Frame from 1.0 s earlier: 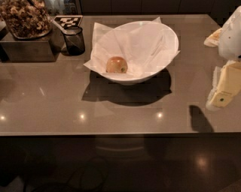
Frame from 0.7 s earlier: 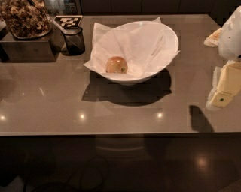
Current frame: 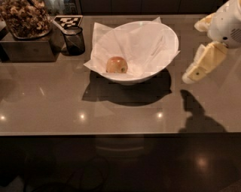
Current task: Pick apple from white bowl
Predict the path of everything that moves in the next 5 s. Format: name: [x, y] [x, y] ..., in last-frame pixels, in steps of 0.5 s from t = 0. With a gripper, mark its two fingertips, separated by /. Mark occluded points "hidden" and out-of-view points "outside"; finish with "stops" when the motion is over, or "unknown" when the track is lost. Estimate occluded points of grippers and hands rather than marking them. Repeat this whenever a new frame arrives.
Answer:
robot gripper: [186, 80]/[196, 26] [175, 63]/[190, 17] [171, 57]/[188, 14] [152, 60]/[171, 21] [140, 60]/[158, 27] [138, 59]/[154, 30] [127, 60]/[140, 32] [118, 63]/[132, 35] [115, 67]/[128, 40] [118, 71]/[132, 47] [120, 75]/[136, 51]

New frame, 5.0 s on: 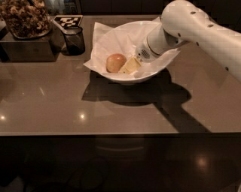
robot gripper: [120, 75]/[136, 51] [120, 73]/[137, 47] [124, 69]/[138, 43] [119, 68]/[132, 44] [116, 64]/[126, 42] [112, 64]/[122, 41] [112, 67]/[122, 47] [111, 69]/[124, 50] [113, 69]/[125, 50] [114, 69]/[125, 52] [115, 69]/[125, 53]

